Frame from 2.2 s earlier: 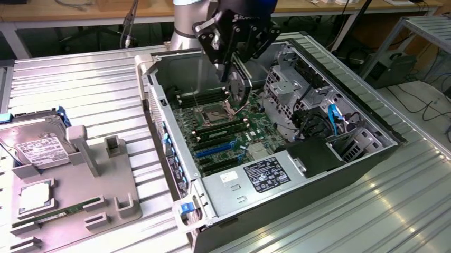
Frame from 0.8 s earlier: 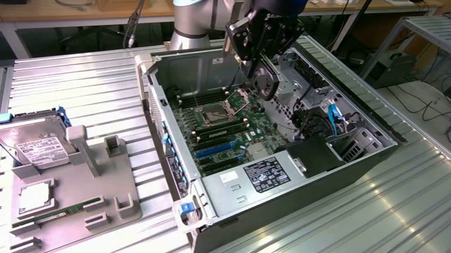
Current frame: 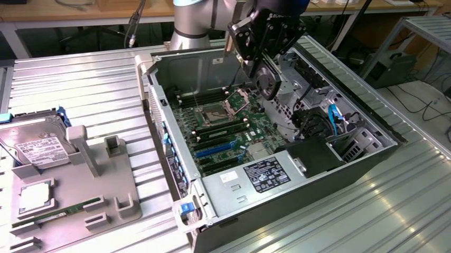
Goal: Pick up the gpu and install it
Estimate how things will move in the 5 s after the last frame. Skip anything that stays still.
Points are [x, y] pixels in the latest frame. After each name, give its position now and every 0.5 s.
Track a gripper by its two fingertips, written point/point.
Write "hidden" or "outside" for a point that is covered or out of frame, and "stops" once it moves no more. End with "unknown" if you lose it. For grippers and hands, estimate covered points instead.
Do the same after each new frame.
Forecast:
graphics card with black fan: [257, 58] [257, 58] [257, 58] [256, 58] [255, 59] [254, 60] [252, 60] [250, 61] [248, 62] stops

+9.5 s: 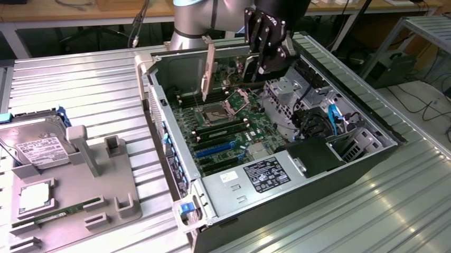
graphics card with black fan: [250, 68] [250, 70] [249, 73] [248, 77] [248, 80] [247, 82] [246, 84] [244, 86] [243, 89] [241, 93] [240, 95]
gripper: [253, 72]/[257, 79] [252, 73]/[257, 80] [251, 76]/[255, 83] [250, 79]/[254, 86] [249, 82]/[253, 89] [248, 84]/[253, 91] [248, 85]/[252, 92] [247, 87]/[251, 94] [245, 90]/[249, 97] [245, 92]/[248, 99] [244, 95]/[248, 102]

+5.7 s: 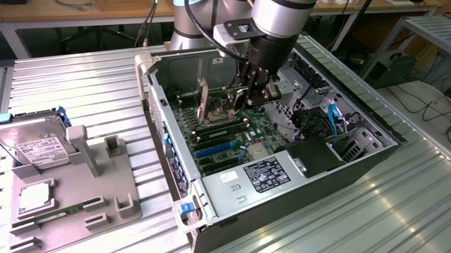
graphics card with black fan: [239, 98] [236, 101] [235, 103] [233, 105] [233, 107] [233, 109] [232, 110] [230, 112] [228, 114] [224, 116] [223, 119]
gripper: [243, 100]/[247, 107] [240, 102]/[244, 109] [239, 104]/[242, 111] [238, 106]/[241, 113] [237, 109]/[240, 116] [236, 111]/[240, 118] [236, 112]/[240, 119] [234, 114]/[238, 121] [231, 116]/[234, 123] [228, 118]/[231, 125] [227, 121]/[230, 128]

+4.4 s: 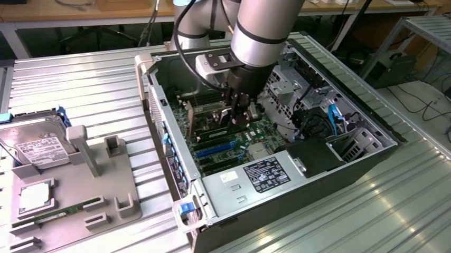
graphics card with black fan: [225, 116] [223, 118] [221, 121] [220, 124] [218, 126] [218, 128] [217, 130] [217, 131] [217, 133] stops
gripper: [229, 118]/[232, 125] [227, 120]/[231, 127] [226, 123]/[229, 130] [226, 126]/[229, 133] [224, 128]/[228, 135] [223, 130]/[227, 136] [223, 131]/[227, 138] [223, 133]/[226, 140] [223, 135]/[226, 141] stops

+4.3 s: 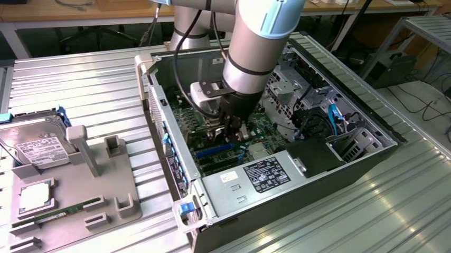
graphics card with black fan: [216, 134] [216, 135] [215, 136] [215, 137] [214, 138] [214, 138] [213, 140] stops
gripper: [223, 135]/[226, 142] [222, 137]/[226, 144] [222, 138]/[225, 145] [221, 139]/[224, 146] [220, 140]/[223, 147] [219, 141]/[222, 147] stops

